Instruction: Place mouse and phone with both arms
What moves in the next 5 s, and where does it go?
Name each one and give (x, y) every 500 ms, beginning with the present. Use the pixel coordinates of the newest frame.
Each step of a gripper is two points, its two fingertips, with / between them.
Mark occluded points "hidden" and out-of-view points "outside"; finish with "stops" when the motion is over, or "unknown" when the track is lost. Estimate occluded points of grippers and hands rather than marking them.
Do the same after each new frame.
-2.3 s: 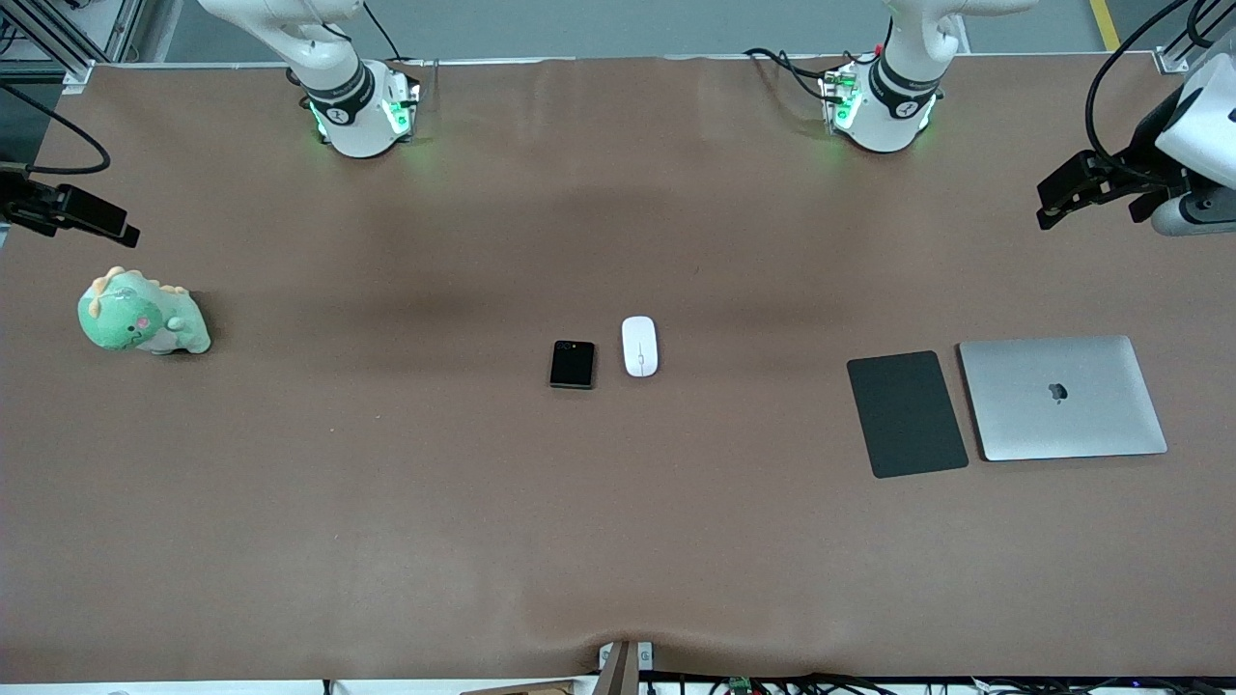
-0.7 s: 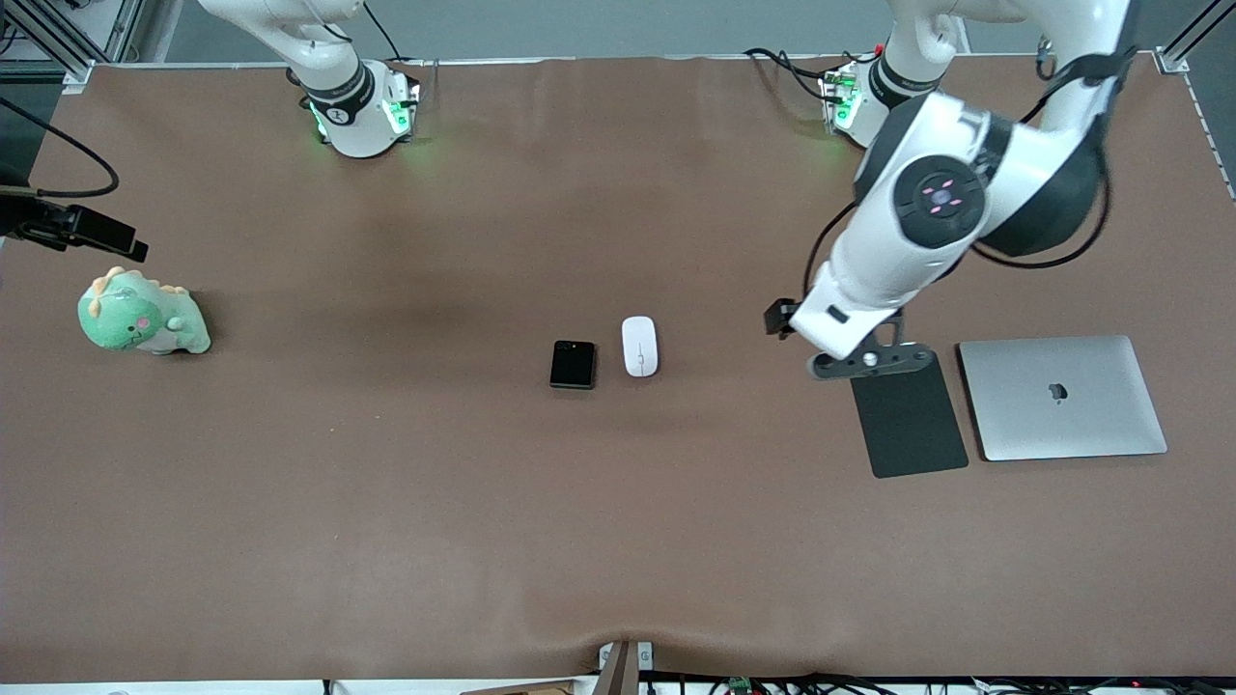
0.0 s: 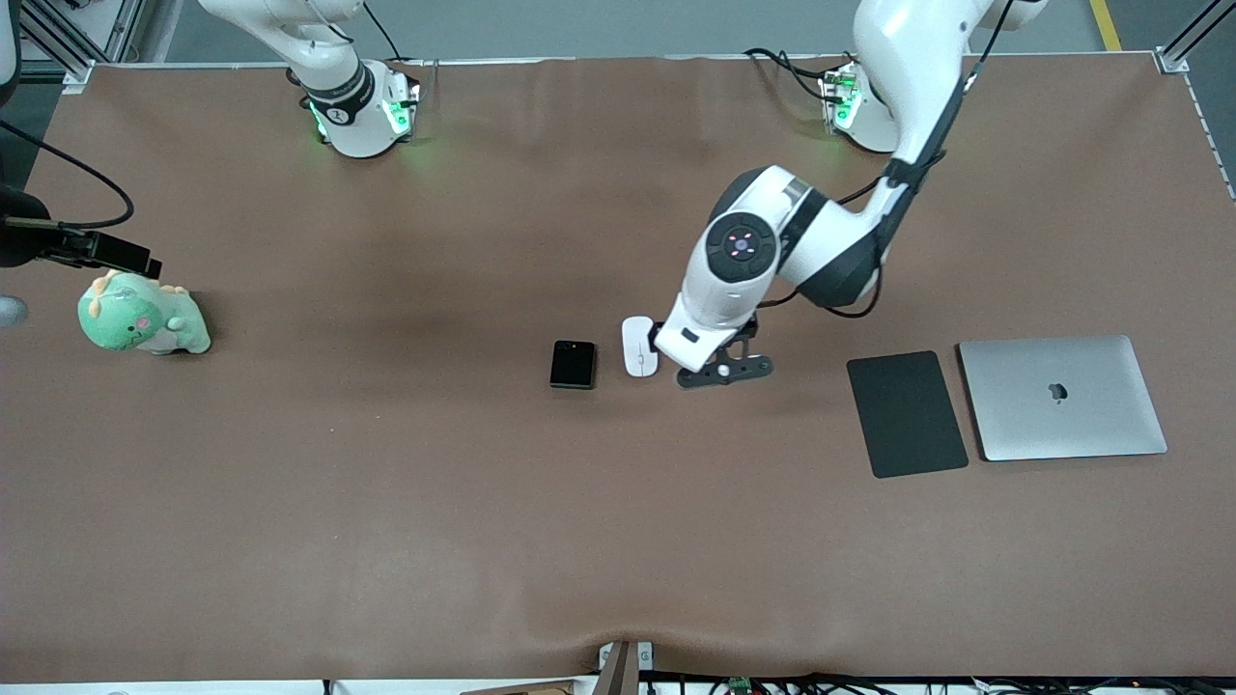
white computer mouse: (639, 346) hidden hidden hidden hidden hidden hidden (871, 427) (920, 429) (913, 427) (910, 424)
robot's left gripper: (669, 349)/(725, 341) (626, 353)/(677, 346) (617, 348)/(662, 341) (618, 344)/(655, 338) (622, 345)/(654, 341) (634, 367)/(667, 362) (722, 404)/(758, 399) (856, 423)/(894, 422) (907, 426)/(942, 424) (898, 423)/(931, 422) (893, 420)/(926, 419)
robot's right gripper: (87, 260)/(157, 271) (88, 267)/(156, 279) (94, 269)/(161, 282) (125, 295)/(187, 306) (178, 318)/(237, 325) (270, 333)/(325, 335) (356, 339)/(412, 339) (430, 349)/(485, 352) (494, 357)/(546, 361) (516, 349)/(567, 350) (536, 351)/(585, 352)

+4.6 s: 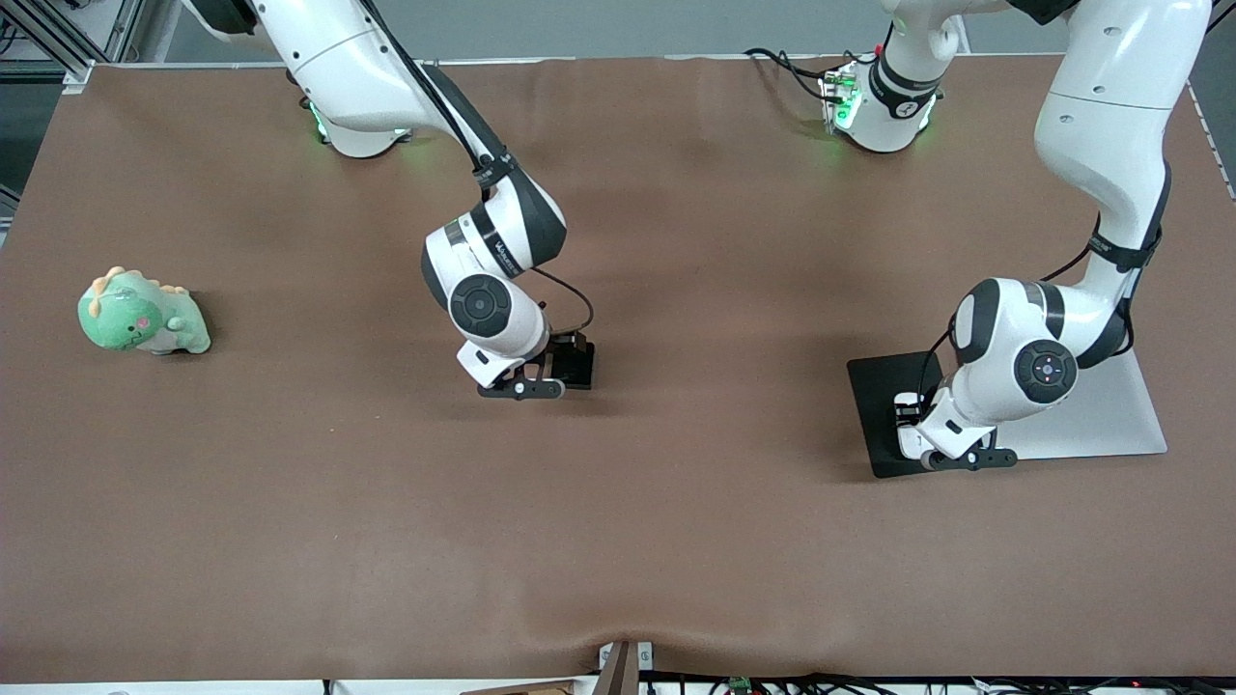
small black phone: (572, 363) (572, 363) (572, 363) (572, 364) (559, 371) (505, 380) (450, 390) (376, 385) (306, 369) (281, 356) (280, 351)
robot's left gripper: (896, 423)/(930, 421) (892, 420)/(927, 419) (893, 428)/(945, 426) (967, 426)/(1031, 420) (1031, 380)/(1105, 370) (1053, 312)/(1133, 301) (1036, 289)/(1116, 280) (1034, 260)/(1113, 252) stops
robot's right gripper: (521, 347)/(572, 347) (539, 349)/(588, 351) (547, 355)/(595, 357) (553, 358)/(600, 360) (553, 361)/(593, 363) (521, 375)/(560, 381) (442, 386)/(484, 391) (357, 375)/(399, 376) (284, 363)/(325, 362) (262, 349)/(302, 348) (256, 344)/(301, 344)

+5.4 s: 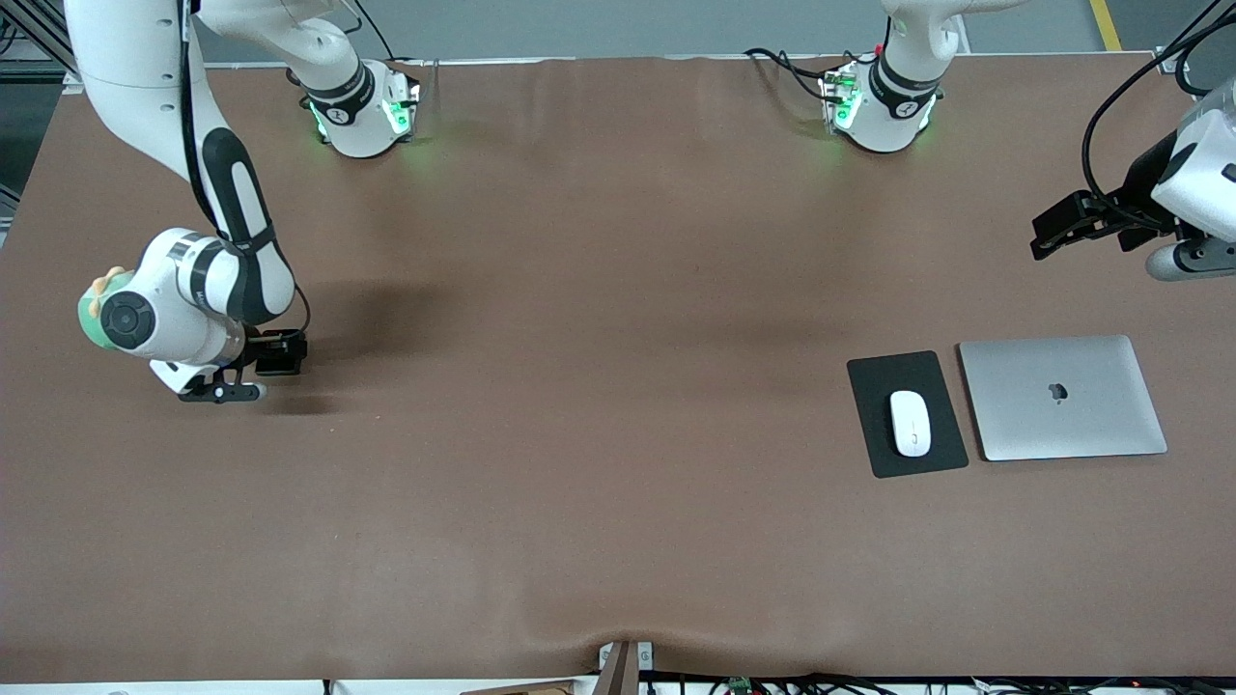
robot's right gripper: (252, 353)/(300, 352) (222, 381)/(275, 376) (173, 392)/(232, 387) (121, 375)/(185, 368) (47, 345)/(119, 331) (17, 313)/(91, 297) (10, 305)/(87, 287) (26, 288)/(101, 266) (51, 265)/(126, 244) (45, 257)/(118, 237) (33, 254)/(111, 234)

